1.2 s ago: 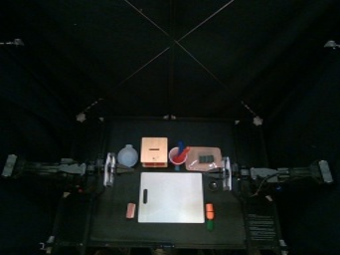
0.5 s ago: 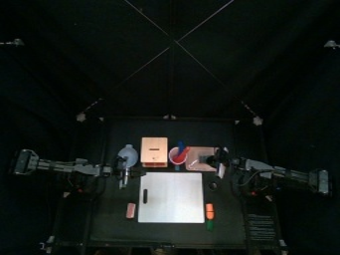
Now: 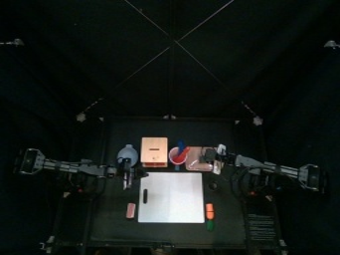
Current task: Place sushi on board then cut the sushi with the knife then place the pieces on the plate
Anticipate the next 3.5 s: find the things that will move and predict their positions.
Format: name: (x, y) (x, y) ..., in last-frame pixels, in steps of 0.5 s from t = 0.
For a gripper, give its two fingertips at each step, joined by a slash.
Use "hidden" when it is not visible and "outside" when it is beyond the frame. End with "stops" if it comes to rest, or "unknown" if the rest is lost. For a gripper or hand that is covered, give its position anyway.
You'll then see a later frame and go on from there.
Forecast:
dark green sushi roll: (207, 159) (207, 159) (207, 159) (206, 158) (206, 157) (202, 161) (196, 171) (189, 182)
right gripper: (200, 162)/(201, 155) (201, 163)/(202, 154) (203, 163)/(203, 155) (203, 162)/(204, 155) (203, 160)/(205, 154) (200, 163)/(203, 158) (194, 174)/(198, 170) (187, 184)/(192, 181)

